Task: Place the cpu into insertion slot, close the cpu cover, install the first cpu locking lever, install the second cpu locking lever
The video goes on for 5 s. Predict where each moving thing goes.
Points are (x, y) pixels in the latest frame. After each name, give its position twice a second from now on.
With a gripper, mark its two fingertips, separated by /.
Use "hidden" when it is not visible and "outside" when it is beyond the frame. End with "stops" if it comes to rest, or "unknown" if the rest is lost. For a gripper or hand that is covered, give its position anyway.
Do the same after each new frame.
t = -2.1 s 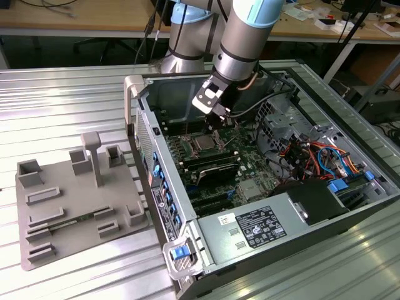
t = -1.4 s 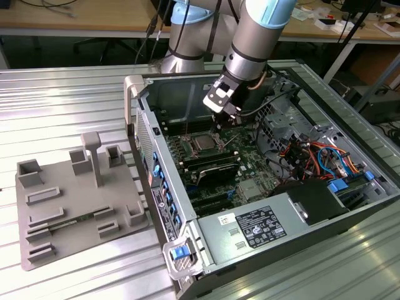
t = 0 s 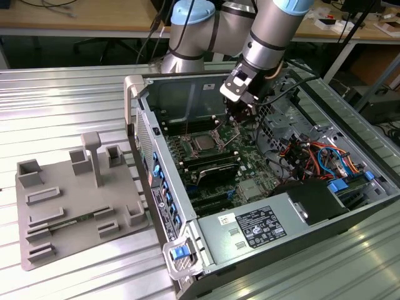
metal CPU socket cover: (227, 132) (227, 132) (227, 132) (227, 132) (227, 132) (227, 132) (226, 132) (224, 132) (218, 135) (212, 139) (206, 142)
gripper: (228, 123)/(228, 123) (232, 121)/(232, 121) (236, 120)/(236, 119) (241, 119)/(241, 119) (244, 119)/(244, 119) (243, 122)/(243, 122) (239, 124)/(239, 124) (232, 125)/(232, 125) (227, 126)/(227, 126) (220, 127)/(220, 127) (217, 129)/(217, 129)

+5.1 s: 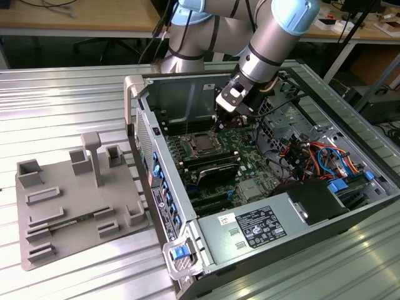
gripper: (216, 130)/(216, 130) (211, 133)/(211, 133) (205, 136)/(205, 136) (202, 139)/(202, 139) (200, 141)/(199, 141) (199, 143)/(199, 142) (199, 144)/(199, 144) (199, 143)/(199, 143) (200, 140)/(200, 140) stops

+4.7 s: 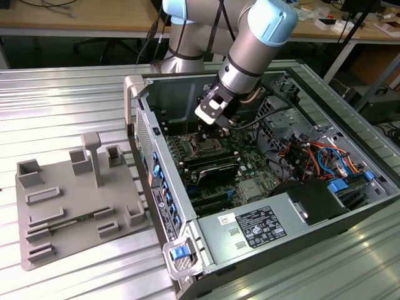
gripper: (200, 140)/(200, 140) (205, 140)/(205, 139) (206, 140)/(206, 139) (202, 141)/(202, 141) (200, 143)/(200, 142) (200, 143)/(200, 143) (200, 144)/(200, 143) (200, 143)/(200, 142) (203, 140)/(203, 140) (207, 138)/(207, 138) (209, 132)/(209, 132)

